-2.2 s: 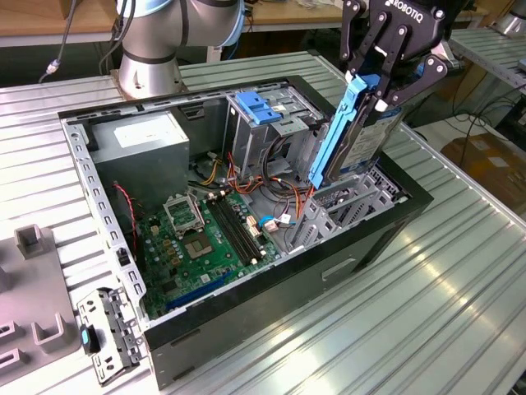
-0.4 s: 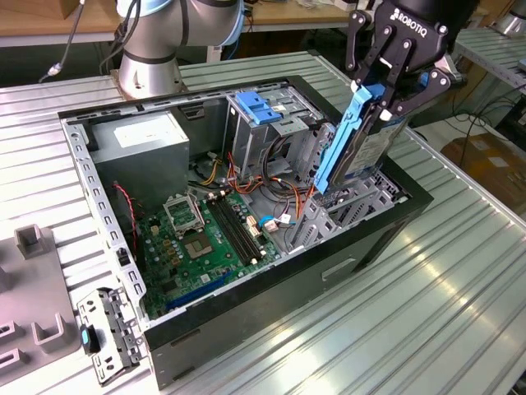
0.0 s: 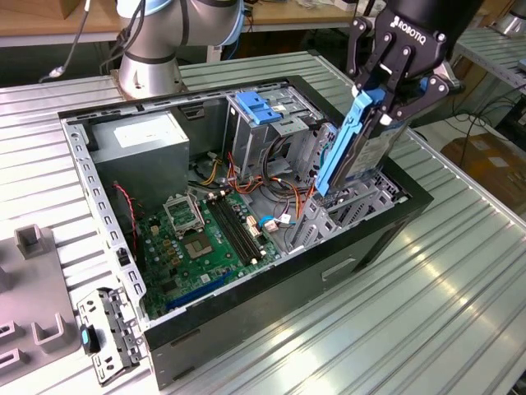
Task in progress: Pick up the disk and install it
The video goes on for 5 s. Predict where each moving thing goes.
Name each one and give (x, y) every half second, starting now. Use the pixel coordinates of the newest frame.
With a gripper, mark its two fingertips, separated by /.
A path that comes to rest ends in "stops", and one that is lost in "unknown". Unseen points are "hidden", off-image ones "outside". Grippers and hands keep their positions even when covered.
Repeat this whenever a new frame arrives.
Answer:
hard drive in blue caddy: (368, 140) (368, 146) (367, 150) (367, 151) (366, 154) (364, 156) (363, 159) (362, 161) (361, 162) stops
gripper: (356, 119)/(371, 134) (354, 125)/(369, 139) (355, 130)/(369, 145) (355, 131)/(369, 146) (353, 133)/(368, 148) (352, 136)/(366, 150) (351, 138)/(365, 153) (349, 141)/(363, 155) (348, 142)/(362, 157) stops

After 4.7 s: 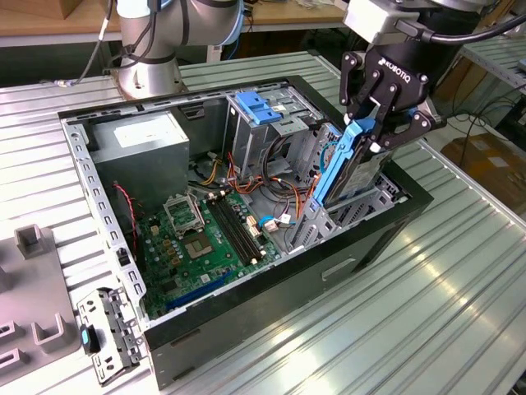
hard drive in blue caddy: (360, 164) (359, 165) (348, 186) (332, 212) stops
gripper: (348, 143)/(362, 158) (347, 145)/(361, 160) (347, 145)/(361, 160) (343, 144)/(363, 166) (342, 156)/(355, 170) (344, 173)/(345, 173) stops

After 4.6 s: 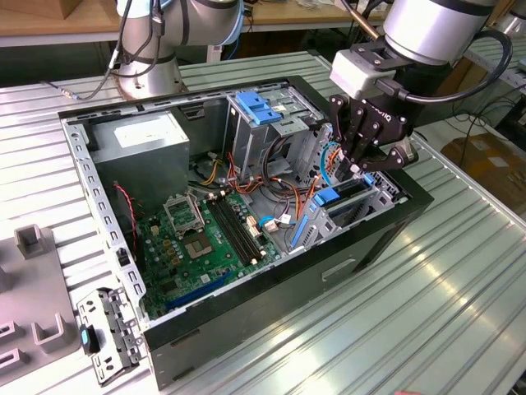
gripper: (344, 176)/(344, 176) (345, 175)/(345, 176) (350, 174)/(350, 174) (359, 170)/(359, 171) (362, 169)/(362, 169) (367, 165)/(367, 166) (373, 162)/(373, 162) (379, 158)/(379, 159) (381, 158)/(381, 158) (384, 152)/(384, 153) (384, 152)/(385, 152)

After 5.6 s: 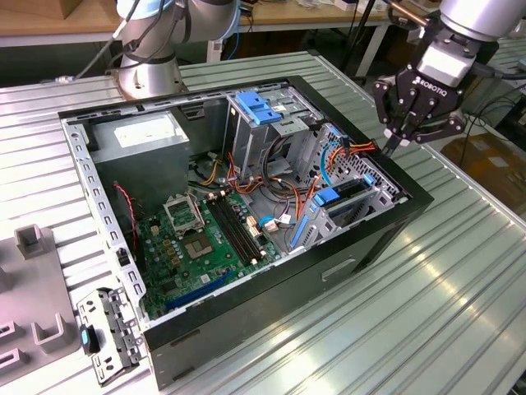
gripper: (388, 150)/(388, 151) (391, 148)/(391, 148) (393, 145)/(394, 145) (396, 143)/(396, 143) (396, 142)/(396, 143) (396, 142)/(396, 143) (396, 142)/(396, 143) (396, 142)/(396, 143) (393, 143)/(393, 143) (389, 143)/(389, 143) (387, 142)/(387, 142)

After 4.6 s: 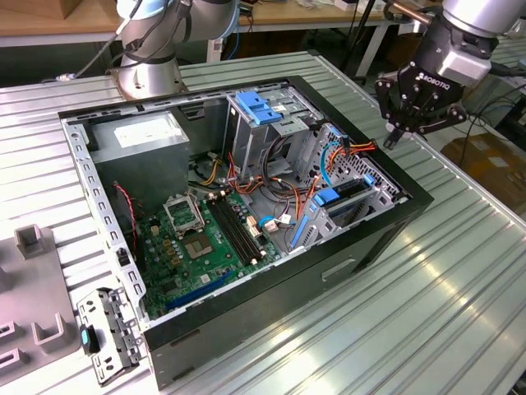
gripper: (389, 143)/(389, 143) (386, 141)/(386, 141) (379, 137)/(379, 137) (376, 139)/(379, 140) (375, 138)/(383, 141) (374, 139)/(383, 141) (374, 140)/(382, 141) (371, 141)/(384, 143) (371, 143)/(383, 145) (377, 140)/(381, 141) (377, 140)/(381, 141)

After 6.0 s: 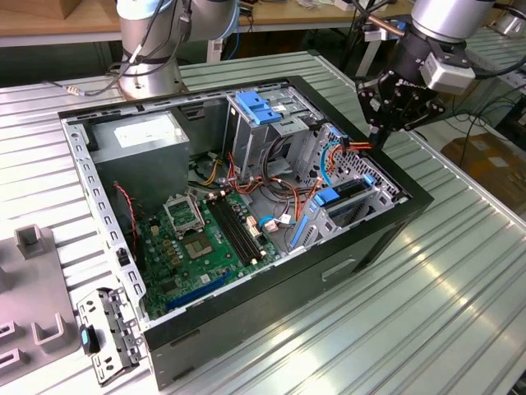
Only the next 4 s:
gripper: (373, 142)/(377, 143) (368, 144)/(372, 145) (368, 144)/(372, 145) (368, 144)/(372, 145) (364, 146)/(368, 147) stops

